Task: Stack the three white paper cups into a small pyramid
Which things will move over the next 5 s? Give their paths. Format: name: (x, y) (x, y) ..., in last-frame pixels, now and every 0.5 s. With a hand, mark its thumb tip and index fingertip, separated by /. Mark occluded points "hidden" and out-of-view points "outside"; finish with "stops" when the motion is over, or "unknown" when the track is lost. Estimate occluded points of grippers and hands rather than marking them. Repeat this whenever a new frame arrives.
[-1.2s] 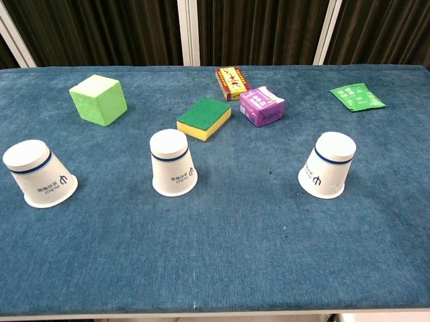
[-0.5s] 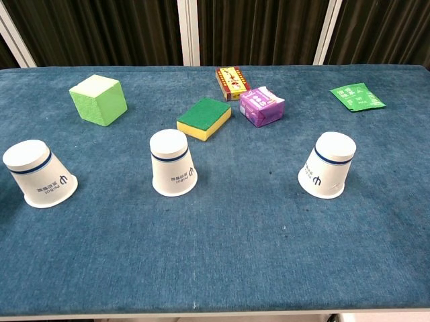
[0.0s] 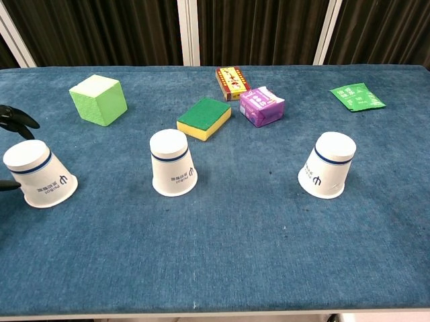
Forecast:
white paper cup: (40, 174) (41, 172) (67, 160) (111, 162) (122, 164) stops
white paper cup: (327, 166) (327, 166) (327, 166) (327, 166) (327, 166) (327, 166) (327, 166) (327, 166) (325, 164) (292, 124) (206, 108)
left robot hand: (20, 184)/(39, 127) (24, 176)/(35, 139) (51, 162)/(60, 129) (97, 163)/(107, 131) (111, 166)/(121, 133) (110, 172)/(130, 124) (72, 155)/(89, 88) outside outside outside outside
right robot hand: outside outside outside outside outside outside outside (346, 172)/(311, 124) (339, 167)/(312, 134) (305, 124)/(282, 87) (213, 106)/(188, 70)

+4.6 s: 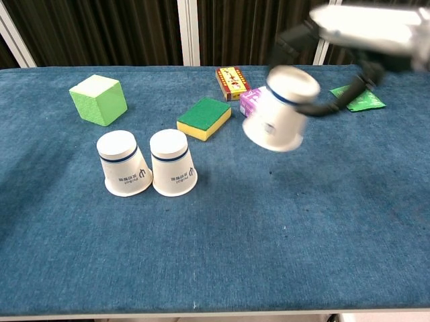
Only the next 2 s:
white paper cup: (281, 109) (179, 108) (135, 111) (133, 117) (133, 119)
right robot hand: (294, 109)/(271, 69) (183, 105)/(158, 70) (134, 108)/(110, 76) (131, 115)/(104, 80) (145, 93)/(105, 39)

